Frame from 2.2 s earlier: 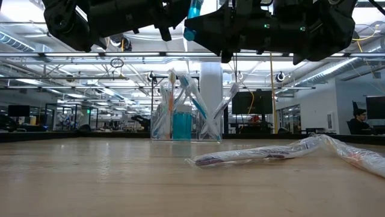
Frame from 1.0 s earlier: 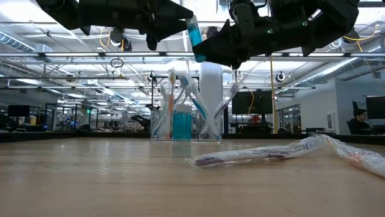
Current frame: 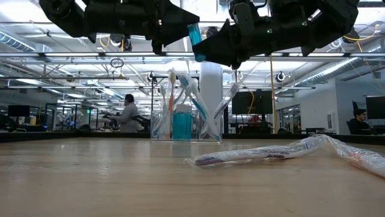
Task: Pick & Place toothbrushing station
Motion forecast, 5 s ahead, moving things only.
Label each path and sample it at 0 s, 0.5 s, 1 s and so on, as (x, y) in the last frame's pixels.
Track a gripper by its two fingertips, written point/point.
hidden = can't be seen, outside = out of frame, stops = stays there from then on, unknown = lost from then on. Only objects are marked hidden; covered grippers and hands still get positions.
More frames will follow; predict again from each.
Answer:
small blue mouthwash bottle: (196, 39) (196, 44) (178, 55) (166, 52) (165, 54) (164, 55) (164, 55) (165, 57) (178, 65) (189, 86) (188, 98)
wrapped blue toothbrush: (200, 108) (200, 108) (200, 108) (200, 108) (200, 108) (200, 108) (200, 108) (201, 106) (206, 107) (211, 105) (211, 105)
robot's left gripper: (198, 29)/(199, 19) (198, 32)/(199, 25) (183, 43)/(186, 39) (169, 42)/(173, 38) (168, 46)/(172, 43) (168, 46)/(172, 43) (168, 46)/(172, 43) (168, 46)/(172, 43) (180, 55)/(184, 52) (192, 74)/(196, 72) (191, 85)/(195, 84)
robot's right gripper: (194, 50)/(196, 56) (194, 53)/(197, 59) (200, 74)/(206, 76) (186, 74)/(189, 76) (190, 81)/(196, 82) (191, 82)/(198, 83) (193, 85)/(195, 86) (197, 85)/(198, 85) (205, 84)/(205, 84) (213, 86)/(213, 86) (213, 86)/(213, 86)

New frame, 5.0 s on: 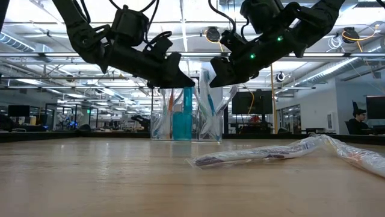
small blue mouthwash bottle: (188, 98) (185, 107) (183, 117) (182, 122) stops
wrapped blue toothbrush: (211, 105) (211, 105) (210, 105) (210, 105) (207, 105) (202, 106) (200, 105) (197, 107) stops
robot's left gripper: (191, 85)/(195, 84) (189, 90)/(193, 89) (188, 91)/(192, 89) (188, 90)/(192, 89) (188, 90)/(192, 89) (189, 78)/(194, 76) (189, 73)/(193, 71) (184, 46)/(187, 42) (207, 1)/outside (262, 61)/(267, 52) (283, 112)/(294, 104)
robot's right gripper: (213, 86)/(213, 86) (212, 86)/(213, 86) (212, 86)/(212, 86) (212, 86)/(212, 86) (211, 87)/(215, 86) (215, 87)/(222, 84) (214, 81)/(219, 77) (253, 77)/(252, 81) (282, 100)/(282, 102) (283, 101)/(283, 102) (276, 100)/(277, 100)

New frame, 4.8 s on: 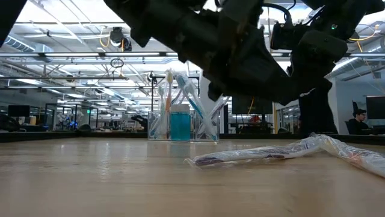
wrapped purple toothbrush: (257, 153) (257, 153) (257, 153) (253, 150) (241, 143) (217, 118) (177, 68) (152, 35) (157, 53) (158, 75) (155, 82)
robot's left gripper: (282, 96)/(291, 88) (280, 121)/(292, 115) (280, 138)/(292, 135) (276, 147)/(287, 145) (281, 149)/(282, 149) (251, 96)/(251, 96) (181, 32)/(181, 32) (161, 21)/(161, 21) (171, 46)/(171, 46) (162, 60)/(162, 60) (157, 70)/(157, 70)
robot's right gripper: (284, 101)/(283, 102) (279, 109)/(279, 110) (280, 113)/(280, 113) (278, 111)/(278, 112) (277, 111)/(277, 111) (277, 111)/(277, 111) (275, 109)/(275, 110) (275, 109)/(275, 110) (275, 109)/(275, 110) (266, 104)/(266, 104) (258, 102)/(260, 103)

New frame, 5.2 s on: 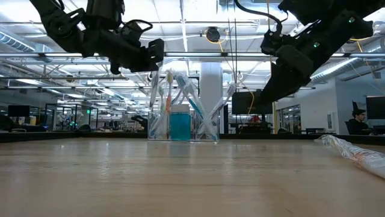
wrapped purple toothbrush: (155, 83) (164, 62) (176, 35) (177, 37) (177, 39) (187, 46) (204, 57) (214, 89) (220, 101) stops
robot's left gripper: (158, 68)/(158, 68) (166, 47)/(166, 47) (178, 20)/(178, 20) (180, 19)/(180, 19) (181, 20)/(181, 20) (180, 25)/(181, 24) (177, 33)/(181, 29) stops
robot's right gripper: (258, 102)/(260, 103) (249, 94)/(251, 96) (213, 23)/(215, 31) (180, 39)/(182, 47) (173, 30)/(174, 35) (177, 37)/(178, 38) (200, 54)/(200, 55) (209, 85)/(209, 85) (215, 96)/(216, 97) (214, 82)/(220, 85) (260, 72)/(264, 79)

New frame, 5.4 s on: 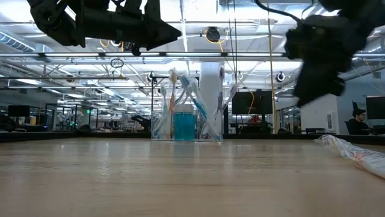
wrapped orange toothbrush: (359, 157) (359, 158) (357, 157) (348, 154) (335, 151) (327, 148) (323, 146) (319, 142) (318, 138) (316, 134) (298, 111)
robot's left gripper: (178, 36)/(181, 32) (178, 38)/(181, 34) (178, 39)/(182, 35) (178, 39)/(182, 35) (178, 39)/(182, 35) (190, 52)/(191, 43) (190, 88)/(196, 67) (262, 132)/(276, 109) (291, 139)/(304, 120) (299, 126)/(300, 124) (289, 83)/(290, 80)
robot's right gripper: (294, 93)/(298, 103) (333, 120)/(340, 128) (319, 143)/(329, 147) (314, 145)/(315, 146) (279, 124)/(279, 124) (271, 120)/(271, 120) (262, 110)/(262, 110) (260, 108)/(260, 108) (259, 107)/(259, 107) (259, 104)/(259, 105) (254, 44)/(253, 50)

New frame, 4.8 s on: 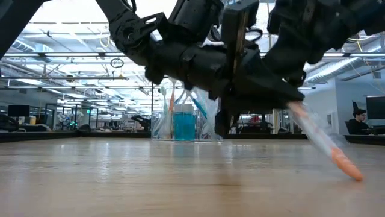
wrapped orange toothbrush: (315, 132) (275, 86) (236, 43) (198, 0) (202, 0) (205, 0) (205, 0) (206, 0) (213, 6) (198, 3) (182, 0)
robot's left gripper: (298, 105)/(299, 103) (261, 53)/(262, 51) outside outside outside outside outside outside (214, 12)/(216, 10) (215, 11)/(216, 9) outside
robot's right gripper: (253, 73)/(253, 77) (261, 13)/(259, 20) (254, 48)/(253, 52) (200, 62)/(200, 62) (198, 55)/(198, 55) (199, 58)/(199, 58) (198, 55)/(198, 55) (198, 47)/(198, 47) (197, 39)/(197, 39) (197, 42)/(197, 42) (199, 61)/(200, 67)

